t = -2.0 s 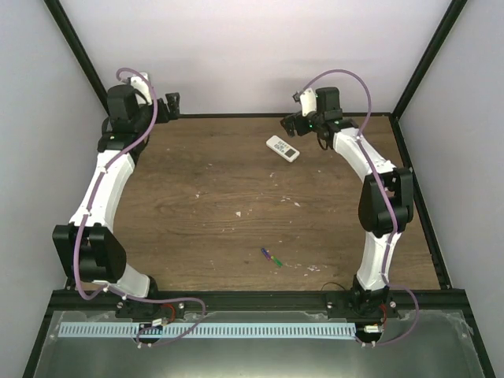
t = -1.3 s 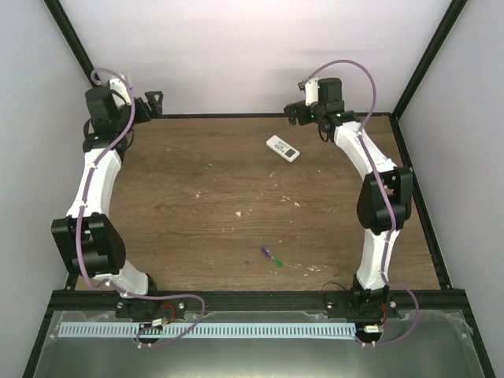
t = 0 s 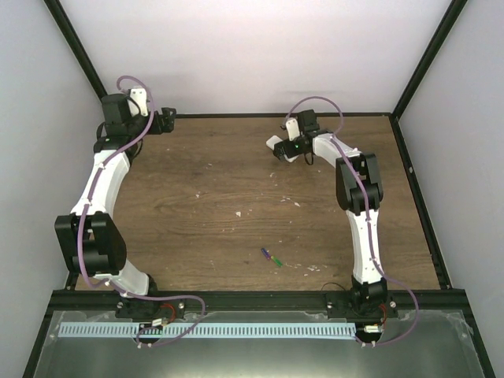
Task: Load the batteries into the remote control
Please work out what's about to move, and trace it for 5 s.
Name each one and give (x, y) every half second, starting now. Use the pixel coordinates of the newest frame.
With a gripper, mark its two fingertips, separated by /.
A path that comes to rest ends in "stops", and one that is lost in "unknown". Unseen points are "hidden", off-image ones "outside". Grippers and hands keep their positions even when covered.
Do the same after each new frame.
white remote control: (283, 148) (283, 148) (278, 152) (250, 184) (233, 212) (238, 214) (238, 212) (238, 209) (237, 207) stops
robot's left gripper: (148, 110)/(174, 110) (147, 112)/(174, 112) (146, 110)/(173, 111) (143, 109)/(171, 111) (145, 111)/(172, 113) (146, 112)/(173, 114) (146, 111)/(172, 113) (160, 114)/(185, 121) (187, 155)/(210, 159) (218, 174)/(240, 179) (231, 188)/(252, 198)
robot's right gripper: (274, 153)/(296, 144) (273, 156)/(292, 147) (275, 157)/(285, 151) (241, 194)/(247, 183) (239, 223)/(245, 207) (245, 227)/(253, 206) (254, 213)/(264, 193) (249, 201)/(260, 182) (265, 174)/(286, 157) (294, 154)/(324, 147) (300, 155)/(331, 149)

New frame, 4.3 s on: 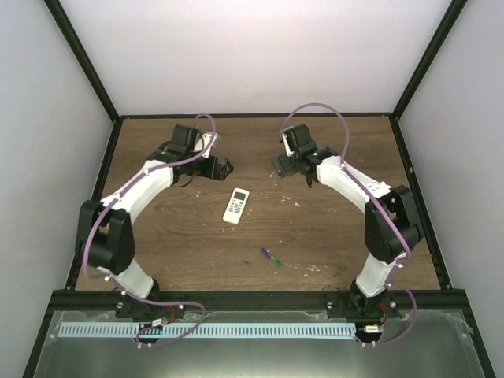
white remote control: (236, 206) (236, 206) (236, 206) (236, 206) (237, 197) (240, 180) (243, 157) (244, 154) stops
robot's left gripper: (209, 164)/(232, 169) (227, 184)/(248, 191) (229, 191)/(250, 201) (228, 194)/(248, 204) (235, 194)/(247, 200) (219, 151)/(231, 149) (235, 146)/(248, 143) (236, 142)/(249, 139) stops
robot's right gripper: (279, 163)/(306, 151) (300, 154)/(330, 148) (300, 155)/(331, 149) (300, 156)/(330, 149) (298, 158)/(328, 150) (273, 173)/(294, 167) (250, 162)/(264, 158) (244, 171)/(255, 169) (245, 167)/(252, 164) stops

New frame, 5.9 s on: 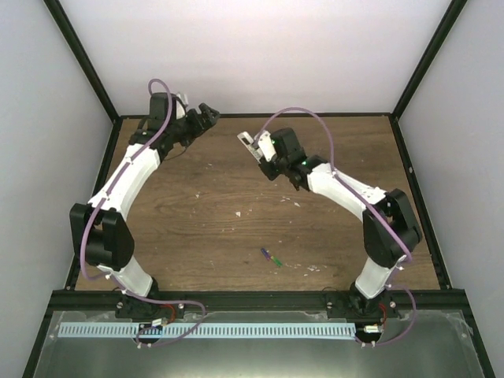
white remote control: (254, 150) (252, 148) (243, 144) (240, 145) (238, 145) (237, 145) (235, 144) (234, 143) (236, 147) stops
white battery cover: hidden (262, 152) (255, 147) (253, 147) (252, 147) (250, 148) (247, 149) (245, 151) (246, 157) (246, 165) (246, 162)
robot's left gripper: (200, 129)/(218, 114) (209, 143)/(222, 124) (215, 143)/(225, 126) (218, 142)/(226, 128) (224, 142)/(229, 133) (225, 139)/(228, 135) (226, 137)/(228, 134) (221, 134)/(223, 132) (227, 137)/(229, 136) stops
robot's right gripper: (262, 159)/(265, 156) (266, 150)/(268, 147) (256, 148)/(258, 145) (253, 147)/(254, 144) (250, 148)/(251, 146) (250, 147)/(252, 144) (246, 152)/(257, 135) (243, 161)/(262, 135) (250, 174)/(266, 146) (248, 176)/(259, 153) (248, 174)/(256, 155)

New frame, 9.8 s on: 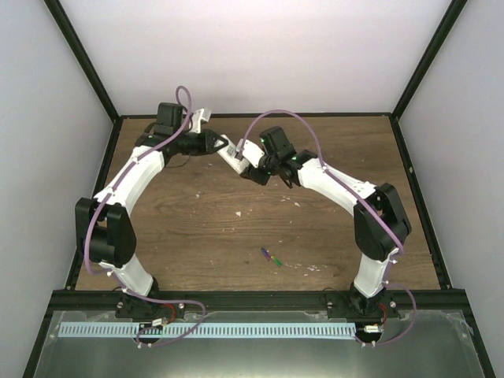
white remote control: (233, 154) (219, 136) (218, 141) (223, 175) (227, 192) (222, 196) (216, 200) (212, 203) stops
white battery cover: (241, 165) (255, 182) (268, 197) (286, 199) (292, 202) hidden hidden hidden (293, 202) stops
robot's left gripper: (223, 142)/(225, 141) (210, 125)/(212, 124) (211, 130)/(213, 130) (215, 165)/(217, 164) (221, 180)/(223, 180) (222, 180)/(224, 180) (209, 188)/(211, 187) (199, 197)/(201, 196) stops
robot's right gripper: (245, 174)/(251, 162) (257, 188)/(263, 176) (270, 202)/(277, 191) (287, 203)/(298, 196) (289, 207)/(303, 200) (290, 204)/(306, 196) (268, 220)/(278, 212) (257, 242)/(266, 235) (260, 253)/(267, 248) (262, 254)/(266, 250) (264, 253)/(265, 252)

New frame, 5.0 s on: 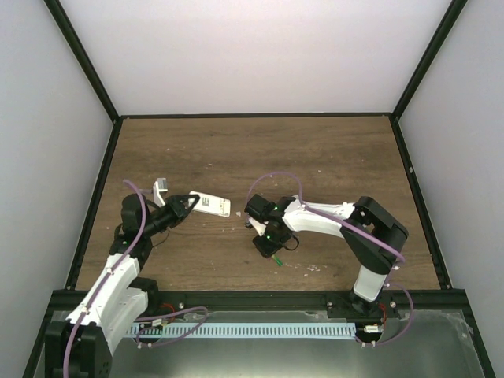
white remote control: (209, 204) (210, 196) (210, 187) (210, 178) (211, 175) (211, 175) (211, 174) (210, 174) stops
robot's left gripper: (198, 198)/(199, 197) (198, 194)/(199, 192) (197, 184)/(198, 182) (197, 174)/(197, 172) (197, 171)/(197, 170) stops
robot's right gripper: (264, 253)/(265, 252) (254, 229)/(255, 228) (242, 186)/(243, 186) (231, 170)/(232, 170) (228, 164)/(229, 164) (229, 165)/(230, 165) stops

